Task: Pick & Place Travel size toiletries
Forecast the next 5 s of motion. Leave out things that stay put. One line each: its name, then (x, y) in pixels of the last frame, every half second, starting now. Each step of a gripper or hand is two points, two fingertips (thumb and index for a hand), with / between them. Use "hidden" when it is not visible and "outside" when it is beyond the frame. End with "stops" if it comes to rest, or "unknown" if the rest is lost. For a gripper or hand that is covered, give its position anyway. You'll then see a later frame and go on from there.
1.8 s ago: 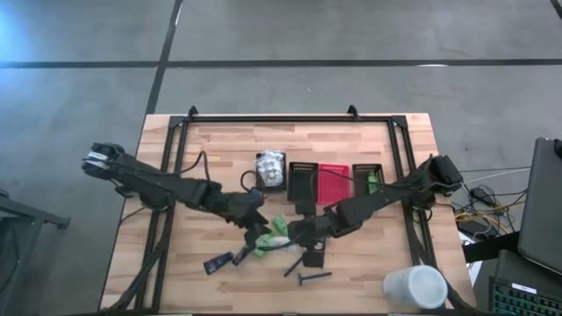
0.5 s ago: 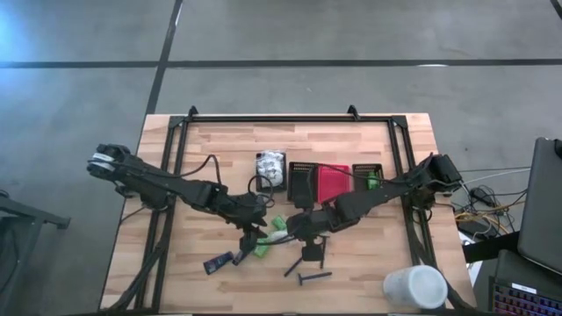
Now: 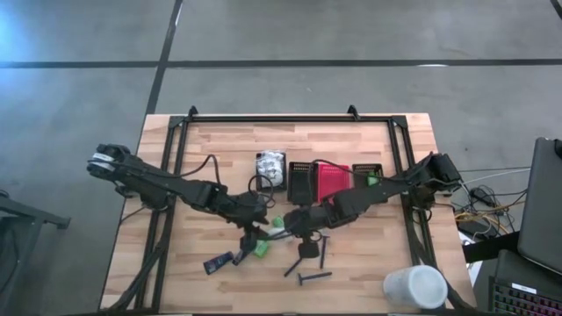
white plastic packet: (278, 234) (279, 233) (280, 233) (280, 232) (280, 229) (279, 212) (274, 187) (272, 177) stops
human hand: outside outside outside outside outside (28, 120)/(40, 115) (50, 79)/(62, 75) outside outside outside outside
robot's left gripper: (268, 223)/(269, 234) (270, 223)/(270, 234) (269, 222)/(269, 229) (269, 224)/(269, 227) (268, 225)/(268, 225) (268, 214)/(268, 214) (264, 176)/(264, 176) (265, 178)/(265, 178) (268, 177)/(268, 177) (263, 171)/(264, 175) (259, 164)/(262, 176)
robot's right gripper: (288, 231)/(288, 231) (287, 229)/(287, 229) (287, 230)/(287, 230) (287, 231)/(287, 230) (289, 230)/(289, 229) (306, 221)/(308, 210) (325, 218)/(328, 208) (329, 219)/(332, 212) stops

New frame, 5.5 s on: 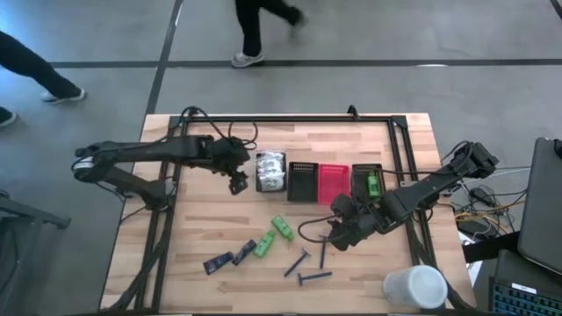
robot's left gripper: (242, 163)/(248, 176) (228, 196)/(233, 208) (220, 223)/(225, 235) (228, 222)/(236, 233) (229, 221)/(238, 230) (230, 222)/(239, 231) (227, 223)/(233, 235) (231, 235)/(239, 243) (240, 236)/(248, 243) (233, 249)/(243, 252) (238, 245)/(245, 252)
robot's right gripper: (328, 222)/(334, 211) (328, 222)/(333, 212) (325, 222)/(330, 214) (321, 210)/(326, 200) (309, 186)/(314, 179) (311, 205)/(314, 201) (312, 214)/(317, 211) (308, 211)/(314, 205) (306, 213)/(312, 203) (310, 230)/(315, 217) (306, 225)/(312, 210)

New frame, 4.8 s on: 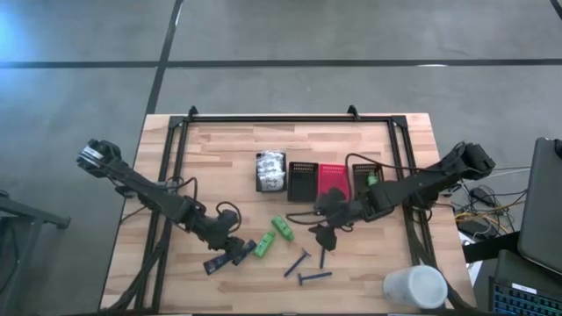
robot's right gripper: (309, 230)/(314, 215) (303, 224)/(311, 209) (300, 225)/(309, 209) (304, 236)/(310, 221) (307, 240)/(311, 226) (306, 236)/(310, 223) (301, 228)/(307, 215) (300, 228)/(306, 212) (300, 229)/(307, 212) (301, 229)/(307, 215) (302, 232)/(308, 220)

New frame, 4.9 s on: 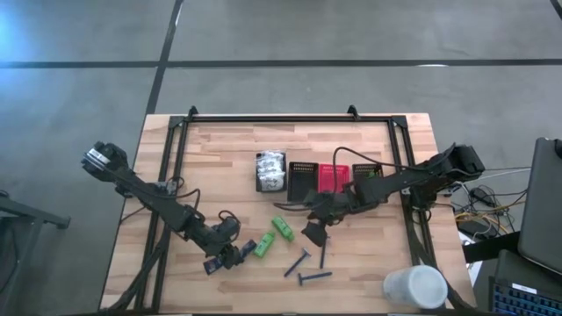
dark blue tube: (218, 262) (218, 262) (218, 262) (218, 262) (218, 262) hidden hidden (233, 257) (234, 247) (255, 212) (284, 187)
robot's left gripper: (238, 253)/(244, 261) (241, 250)/(248, 256) (241, 236)/(249, 243) (217, 257)/(222, 268) (214, 259)/(217, 271) (219, 260)/(222, 272) (227, 257)/(232, 268) (232, 251)/(237, 261) (233, 249)/(236, 255) (255, 216)/(258, 220) (289, 184)/(292, 186)
robot's right gripper: (302, 232)/(308, 220) (302, 232)/(308, 221) (302, 227)/(307, 216) (305, 233)/(310, 221) (307, 232)/(313, 218) (308, 232)/(315, 218) (308, 233)/(315, 217) (308, 232)/(315, 218) (308, 235)/(313, 222) (311, 194)/(317, 183) (315, 176)/(322, 168)

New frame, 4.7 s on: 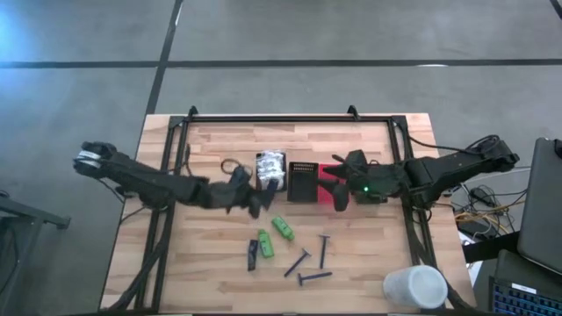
dark blue tube: (269, 193) (294, 184) (302, 180) (304, 184) (305, 188) stops
dark blue tube: (252, 255) (252, 255) (252, 255) (252, 255) (252, 255) (252, 255) (252, 255) (252, 255) (259, 245) (275, 222) (293, 192)
robot's left gripper: (270, 193)/(273, 196) (301, 183)/(304, 185) (305, 178)/(309, 180) (301, 178)/(311, 181) (288, 189)/(298, 197) (258, 222)/(269, 230) (242, 242)/(253, 247) (245, 248)/(256, 252) (249, 246)/(254, 249) (271, 219)/(273, 221) (294, 180)/(297, 181)
robot's right gripper: (316, 181)/(322, 172) (316, 172)/(324, 165) (318, 170)/(326, 163) (319, 172)/(327, 165) (319, 178)/(327, 170) (317, 194)/(325, 186) (310, 219)/(318, 211) (309, 222)/(316, 213) (307, 221)/(316, 211) (312, 198)/(321, 187) (321, 194)/(328, 182)

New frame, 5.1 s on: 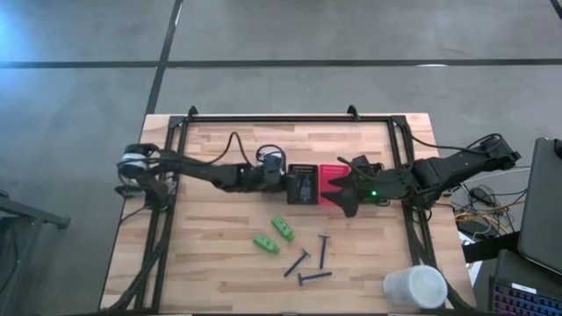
human hand: outside outside outside outside outside (38, 85)/(51, 86) (26, 167)/(53, 176) outside outside outside outside
robot's left gripper: (295, 179)/(298, 179) (296, 178)/(301, 178) (296, 176)/(303, 178) (297, 214)/(302, 221) (271, 239)/(278, 242) (272, 250)/(279, 253) (270, 257)/(276, 260) (262, 254)/(269, 258) (254, 255)/(261, 261) (248, 251)/(254, 257) (240, 241)/(245, 249)
robot's right gripper: (321, 194)/(328, 183) (322, 192)/(328, 182) (322, 192)/(329, 184) (323, 196)/(329, 190) (327, 210)/(334, 203) (334, 233)/(340, 224) (327, 253)/(335, 245) (326, 257)/(336, 252) (322, 259)/(335, 254) (316, 260)/(329, 255) (318, 259)/(330, 255)

